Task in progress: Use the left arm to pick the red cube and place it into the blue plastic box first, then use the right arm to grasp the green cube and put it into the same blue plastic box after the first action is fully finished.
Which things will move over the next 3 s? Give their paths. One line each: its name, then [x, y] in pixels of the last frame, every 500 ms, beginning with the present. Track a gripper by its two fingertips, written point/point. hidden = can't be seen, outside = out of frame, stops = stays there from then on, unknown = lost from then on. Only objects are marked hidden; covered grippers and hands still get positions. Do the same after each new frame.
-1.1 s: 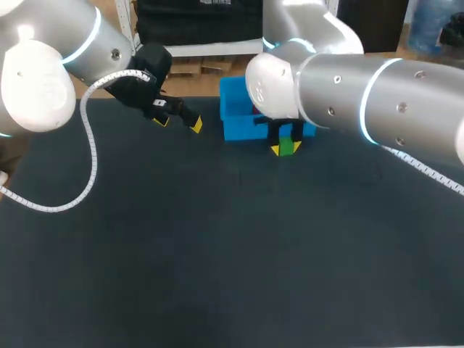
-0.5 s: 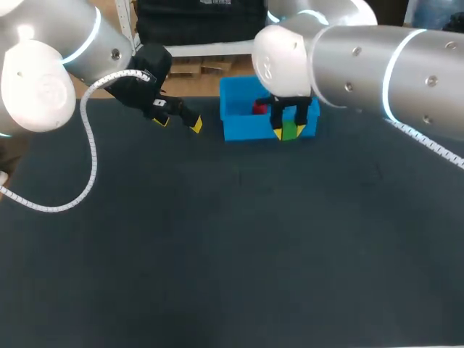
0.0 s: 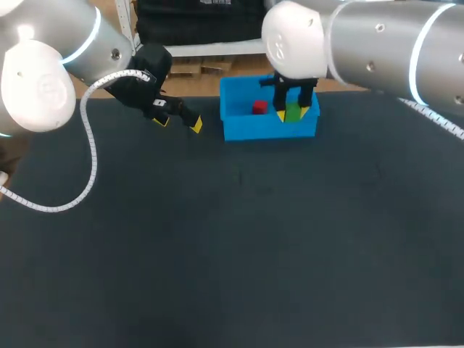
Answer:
green cube: [292, 112] [293, 90] [294, 75] [293, 65] [288, 61] [282, 60] [278, 59]
robot's right gripper: [284, 121]/[298, 118] [285, 98]/[299, 96] [284, 81]/[298, 78] [285, 73]/[299, 70] [277, 66]/[290, 62] [271, 63]/[284, 60] [268, 69]/[281, 66]

